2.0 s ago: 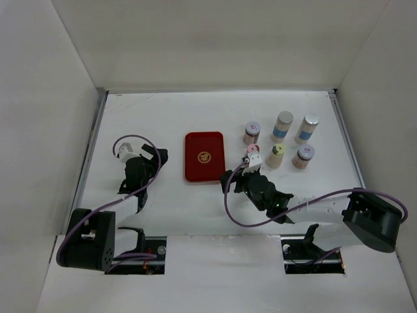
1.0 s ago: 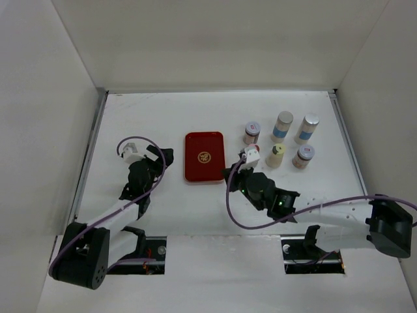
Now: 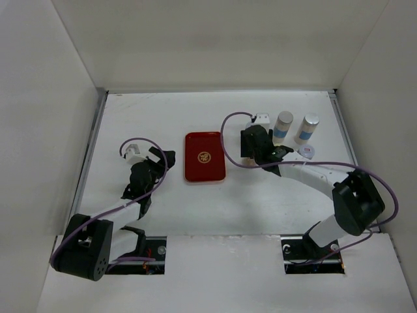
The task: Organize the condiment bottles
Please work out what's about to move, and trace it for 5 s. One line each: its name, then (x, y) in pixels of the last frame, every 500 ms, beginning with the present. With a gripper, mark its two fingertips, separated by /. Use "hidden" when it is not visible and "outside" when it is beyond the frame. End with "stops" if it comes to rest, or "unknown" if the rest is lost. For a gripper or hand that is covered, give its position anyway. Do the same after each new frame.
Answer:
pink-capped spice bottle: (249, 156) (237, 143) (199, 135) (193, 135) stops
short dark jar with white lid: hidden hidden (251, 133) (251, 133) (251, 133) (251, 133) (251, 134) (219, 143) (201, 148) (194, 150) (193, 149)
robot's right gripper: (245, 147)/(261, 147) (235, 137)/(247, 136) (196, 129)/(207, 127) (188, 132)/(199, 129) (188, 132)/(205, 127) (238, 115)/(259, 115) (247, 127)/(261, 128) (219, 136)/(234, 134) (190, 145)/(204, 140) (183, 146)/(200, 140) (248, 104)/(269, 107)

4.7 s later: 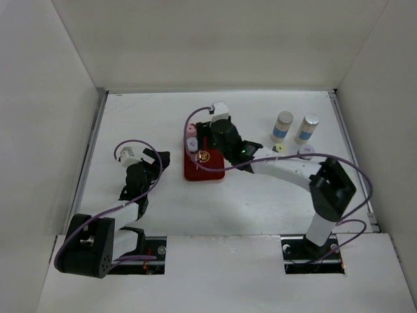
tall blue-label shaker: (282, 127) (282, 127) (276, 126) (243, 138) (200, 157) (190, 163) stops
tall blue-label shaker: (307, 128) (307, 128) (307, 128) (307, 128) (307, 128) (307, 128) hidden hidden (304, 127) (254, 124) (215, 127)
robot's right gripper: (198, 135)/(216, 130) (275, 105)/(296, 111) (280, 116)/(294, 120) (233, 121)/(248, 120) (195, 151)/(209, 146) (178, 160)/(196, 151) (239, 107)/(262, 107) (302, 114)/(322, 122) (300, 113)/(314, 119) (241, 105)/(256, 105) (205, 118)/(219, 115)

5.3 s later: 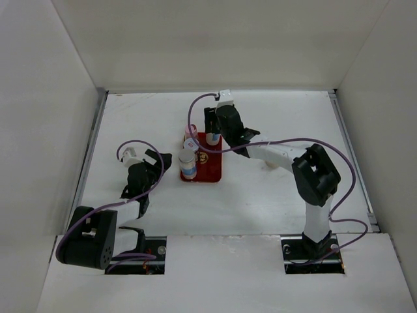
yellow-capped spice bottle: (276, 156) (276, 156) (276, 156) (276, 156) (274, 156) (227, 146) (213, 151) stops
robot's right gripper: (206, 121)/(220, 118) (203, 121)/(220, 118) (244, 116)/(265, 117) (284, 132)/(303, 140) (272, 145)/(283, 148) (223, 137)/(235, 136) (206, 142)/(218, 140) (222, 127)/(242, 126) (300, 136)/(321, 147) (298, 148)/(312, 156) (249, 153)/(265, 154)

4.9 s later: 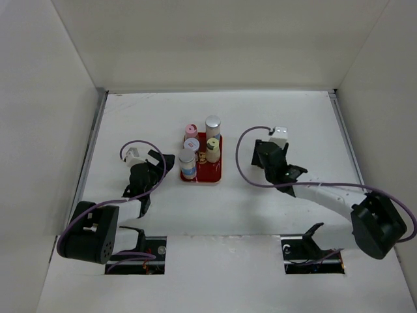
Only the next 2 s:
robot's left gripper: (161, 167)/(173, 155) (160, 167)/(172, 155) (160, 167)/(171, 155) (156, 166)/(167, 153) (150, 169)/(162, 155)
robot's right gripper: (257, 152)/(273, 154) (206, 160)/(221, 157) (200, 165)/(217, 160) (219, 152)/(241, 149) (261, 150)/(280, 156)

